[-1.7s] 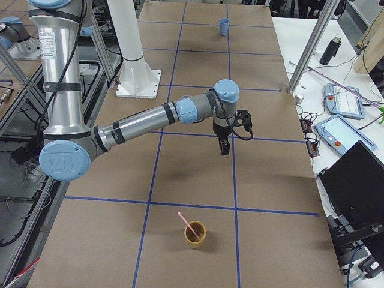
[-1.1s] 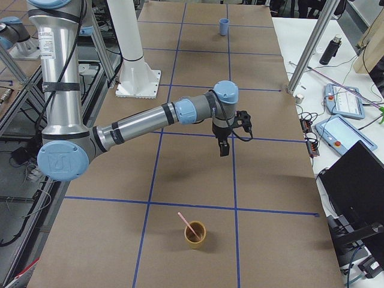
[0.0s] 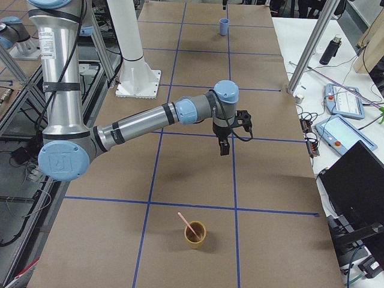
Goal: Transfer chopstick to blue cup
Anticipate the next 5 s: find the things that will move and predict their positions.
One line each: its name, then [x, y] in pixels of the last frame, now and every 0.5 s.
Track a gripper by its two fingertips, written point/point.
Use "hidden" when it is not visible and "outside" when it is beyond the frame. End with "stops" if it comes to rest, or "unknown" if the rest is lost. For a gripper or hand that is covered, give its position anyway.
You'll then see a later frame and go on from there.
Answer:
blue cup: [224, 27] [224, 27] [224, 27] [224, 27] [224, 27] [224, 28] [224, 37] [224, 47] [218, 61] [210, 77] [209, 78]
robot's left gripper: [225, 5]/[223, 10] [228, 11]/[228, 17] [226, 14]/[227, 19] [224, 15]/[225, 20] [222, 19]/[223, 24] [221, 24]/[222, 25] [223, 23]/[223, 23] [226, 35]/[227, 35] [215, 61]/[216, 61] [208, 71]/[208, 72] [208, 73]/[208, 74]
robot's right gripper: [219, 138]/[223, 155] [219, 137]/[222, 153] [218, 136]/[222, 153] [218, 136]/[222, 153] [218, 136]/[222, 153] [218, 136]/[221, 153] [217, 137]/[221, 153] [218, 136]/[221, 153] [218, 137]/[221, 153] [223, 139]/[225, 157] [220, 150]/[222, 170]

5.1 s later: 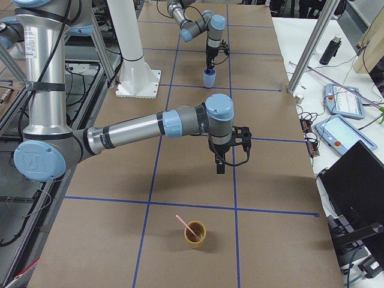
pink chopstick: [188, 227] [188, 227] [188, 227] [188, 227] [188, 227] [188, 228] [189, 227] [196, 208] [202, 189] [213, 161] [235, 111]
robot's left gripper: [208, 73]/[208, 74] [210, 67]/[211, 70] [215, 55]/[218, 61] [215, 54]/[219, 60] [215, 53]/[218, 59] [215, 53]/[218, 59] [215, 53]/[218, 59] [214, 52]/[217, 57] [214, 49]/[216, 54] [219, 34]/[221, 38] [222, 27]/[222, 33]
robot's right gripper: [219, 152]/[220, 172] [207, 169]/[207, 190] [189, 191]/[187, 213] [181, 205]/[177, 227] [182, 208]/[176, 225] [182, 218]/[177, 232] [183, 223]/[182, 225] [181, 214]/[181, 216] [177, 190]/[176, 193] [204, 152]/[204, 154] [229, 101]/[228, 103]

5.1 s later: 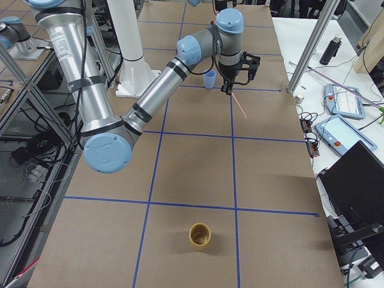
pink chopstick: [238, 104] [229, 90] [221, 77] [212, 63] [208, 65] [205, 69] [203, 71] hidden hidden hidden [203, 71]
robot's left gripper: [222, 26]/[221, 32] [221, 21]/[220, 27] [221, 20]/[220, 26] [221, 19]/[220, 26] [221, 19]/[220, 26] [221, 20]/[220, 26] [221, 19]/[221, 25] [225, 11]/[223, 18] stops
robot's right gripper: [229, 95]/[229, 97] [218, 59]/[217, 60] [210, 50]/[210, 51] [208, 52]/[207, 53] [205, 54]/[205, 55] [209, 52]/[204, 60] [221, 55]/[214, 67] [236, 83]/[232, 98] [231, 127]/[233, 142] [228, 134]/[231, 149] [228, 134]/[231, 149]

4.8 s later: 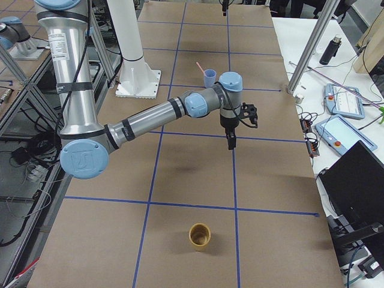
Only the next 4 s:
robot's left gripper: [226, 10]/[224, 16] [227, 10]/[224, 16] [226, 10]/[224, 16] [226, 10]/[224, 16] [225, 8]/[224, 14] [224, 9]/[223, 15] [223, 9]/[221, 14] [224, 6]/[222, 11] [223, 1]/[220, 7]

